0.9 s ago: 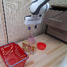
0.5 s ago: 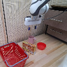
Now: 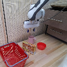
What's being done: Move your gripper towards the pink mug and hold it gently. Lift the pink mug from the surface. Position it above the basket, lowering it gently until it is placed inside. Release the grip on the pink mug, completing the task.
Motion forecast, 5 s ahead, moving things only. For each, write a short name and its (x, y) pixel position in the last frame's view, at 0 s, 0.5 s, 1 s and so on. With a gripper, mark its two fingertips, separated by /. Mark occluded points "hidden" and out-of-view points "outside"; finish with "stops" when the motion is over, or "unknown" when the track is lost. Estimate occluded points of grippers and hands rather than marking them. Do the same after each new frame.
pink mug: (32, 40) (32, 40) (32, 40) (31, 40) (32, 40) (31, 37) (31, 32) (31, 25) (27, 21) (20, 21) (13, 29)
gripper: (34, 31)/(29, 32) (35, 33)/(30, 34) (37, 35)/(32, 36) (36, 38)/(32, 38) (35, 39)/(32, 39) (34, 38)/(33, 38) (34, 31)/(34, 31) (33, 24)/(33, 24) (30, 20)/(30, 20) (24, 21)/(23, 21) (17, 27)/(17, 27)

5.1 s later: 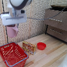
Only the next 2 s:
pink mug: (12, 31) (10, 45) (11, 53) (12, 57) (12, 59)
gripper: (16, 30)/(16, 30) (14, 43)/(14, 43) (16, 52)/(16, 52) (16, 54)/(15, 55) (19, 49)/(12, 51)

